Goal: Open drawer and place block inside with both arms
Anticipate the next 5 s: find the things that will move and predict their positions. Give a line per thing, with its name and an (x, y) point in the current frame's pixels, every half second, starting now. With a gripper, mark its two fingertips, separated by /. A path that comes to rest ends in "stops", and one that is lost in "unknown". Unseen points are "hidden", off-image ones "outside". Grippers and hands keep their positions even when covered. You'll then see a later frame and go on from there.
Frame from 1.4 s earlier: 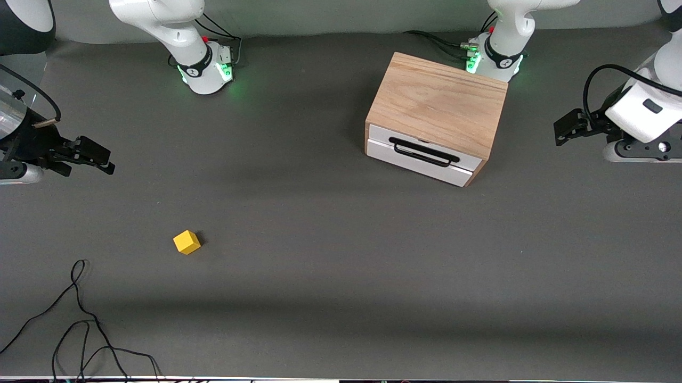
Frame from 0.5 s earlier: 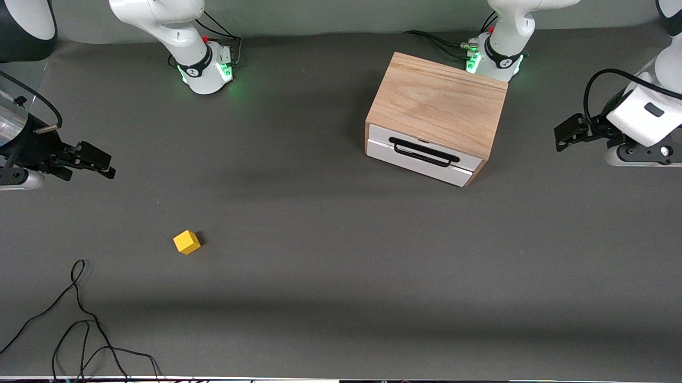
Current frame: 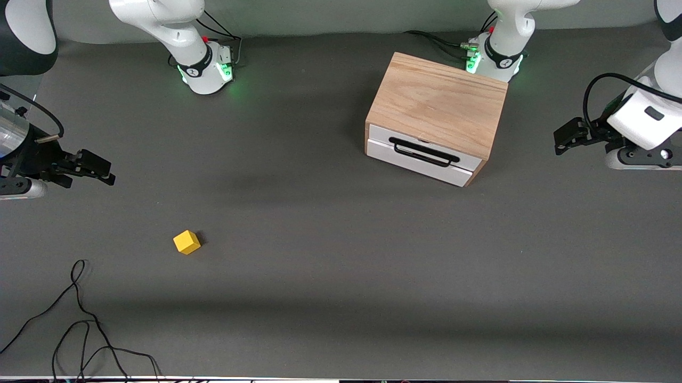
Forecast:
robot's left gripper: (559, 151)/(605, 151) (558, 150)/(604, 150) (557, 149)/(604, 149) (554, 149)/(599, 149) (526, 155)/(568, 148) (477, 169)/(510, 150) (448, 179)/(473, 154) (433, 182)/(452, 155) (426, 181)/(442, 157) (421, 179)/(436, 155) (421, 174)/(432, 157)
robot's right gripper: (72, 184)/(112, 182) (79, 194)/(118, 192) (103, 225)/(138, 222) (128, 238)/(163, 230) (137, 244)/(169, 234) (142, 246)/(171, 236) (156, 251)/(184, 241) (157, 253)/(185, 242) (163, 253)/(190, 243) stops

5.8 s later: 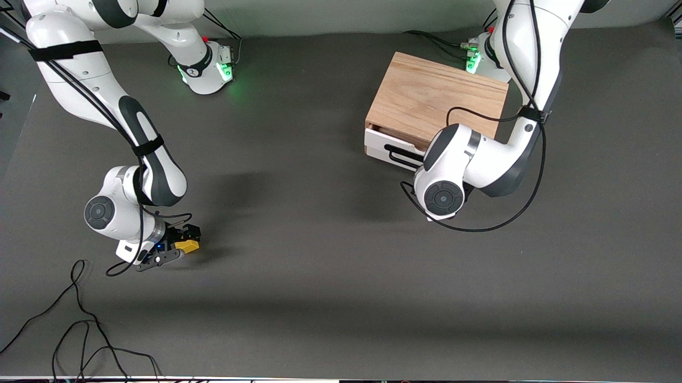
yellow block: (186, 243) (186, 243) (184, 243) (179, 245) (173, 247) (169, 250) (161, 252) (156, 252) (152, 255) (148, 258) (144, 259)
robot's left gripper: (424, 171)/(425, 168) (423, 174)/(425, 171) (423, 174)/(425, 171) (423, 174)/(425, 171) (423, 175)/(425, 171) (423, 175)/(425, 171) (423, 175)/(425, 171) (423, 175)/(425, 172) (423, 176)/(425, 173) (422, 177)/(425, 174) (419, 199)/(424, 193)
robot's right gripper: (170, 249)/(197, 239) (175, 248)/(198, 240) (180, 247)/(195, 242) (174, 249)/(189, 243) (170, 249)/(186, 243) (164, 253)/(181, 247) (158, 254)/(174, 249) (152, 253)/(169, 249) (149, 257)/(167, 253) (146, 260)/(164, 256) (141, 260)/(160, 257)

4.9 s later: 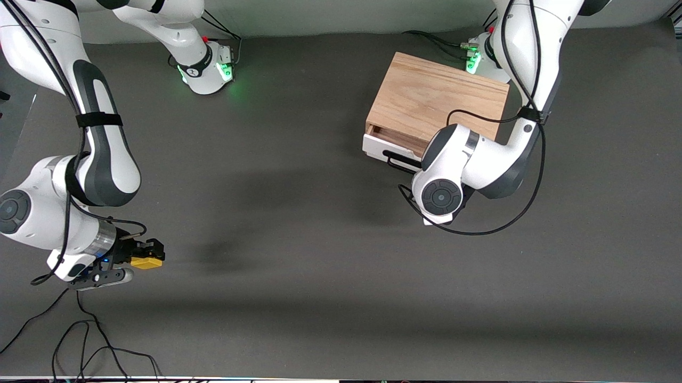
yellow block: (146, 259) (138, 258) (161, 248) (218, 229) (303, 195) (364, 163) (393, 156) (398, 153) (395, 159) stops
white-fronted wooden drawer with black handle: (421, 153) (417, 170) stops
robot's left gripper: (422, 179)/(424, 175) (417, 226)/(435, 207) (420, 228)/(443, 205) (451, 188)/(486, 170) (510, 171)/(553, 164) (533, 155)/(578, 150) (556, 156)/(600, 154) (552, 149)/(595, 148) (554, 149)/(598, 149) (563, 151)/(607, 151) (562, 151)/(606, 151)
robot's right gripper: (144, 261)/(162, 257) (135, 260)/(154, 256) (149, 250)/(169, 249) (215, 226)/(236, 229) (300, 191)/(320, 198) (359, 160)/(378, 167) (384, 155)/(402, 160) (389, 153)/(406, 157) (386, 157)/(404, 162) (382, 157)/(413, 165) (335, 170)/(370, 180)

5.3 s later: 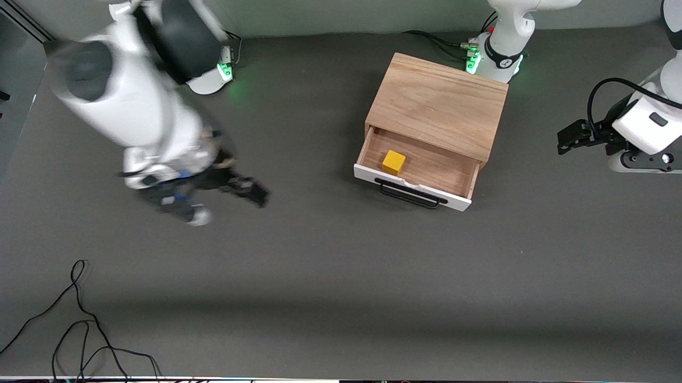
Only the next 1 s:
robot's right gripper: (231, 190)/(265, 204) (97, 198)/(130, 207) (59, 185)/(95, 191)

